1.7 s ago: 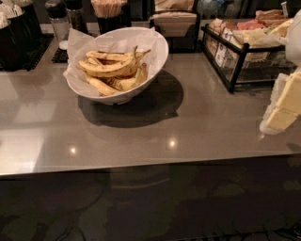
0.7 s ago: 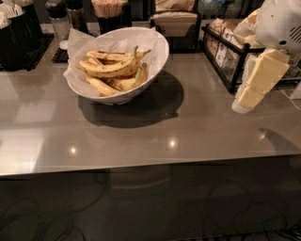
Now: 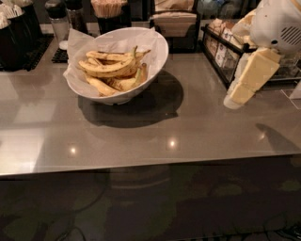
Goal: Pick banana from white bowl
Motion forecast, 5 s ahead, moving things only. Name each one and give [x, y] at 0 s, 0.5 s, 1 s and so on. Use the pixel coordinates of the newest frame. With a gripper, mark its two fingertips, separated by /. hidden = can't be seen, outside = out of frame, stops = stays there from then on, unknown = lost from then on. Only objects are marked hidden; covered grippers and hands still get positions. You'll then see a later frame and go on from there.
robot gripper: [230, 104]/[232, 31] [202, 94]/[203, 32] [174, 84]/[174, 32] [177, 85]/[179, 31] [170, 80]/[171, 28] [156, 75]/[156, 26] [141, 73]/[138, 29] [138, 74]/[135, 32] [131, 75]/[129, 35] [126, 75]/[124, 35] [120, 76]/[118, 38]

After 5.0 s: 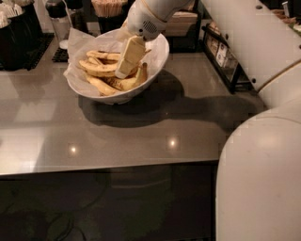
robot gripper: [120, 76]/[118, 38] [119, 79]/[117, 46] [119, 81]/[118, 49] [120, 83]/[120, 50] [121, 85]/[122, 51] [116, 81]/[117, 44] [114, 79]/[113, 40] [114, 79]/[114, 42] [117, 84]/[118, 49] [118, 85]/[119, 56] [119, 81]/[120, 61]

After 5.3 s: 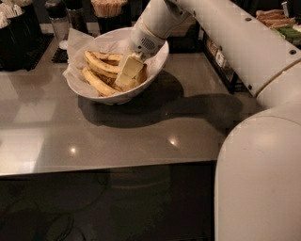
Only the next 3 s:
spotted yellow banana: [109, 66] [109, 65] [109, 63] [110, 57] [111, 52] [120, 50] [129, 48]
robot gripper: [119, 86]/[120, 66] [120, 86]/[121, 66] [121, 83]/[122, 64] [124, 78]/[125, 58] [127, 73]/[128, 53] [136, 76]/[138, 54] [146, 78]/[147, 55]

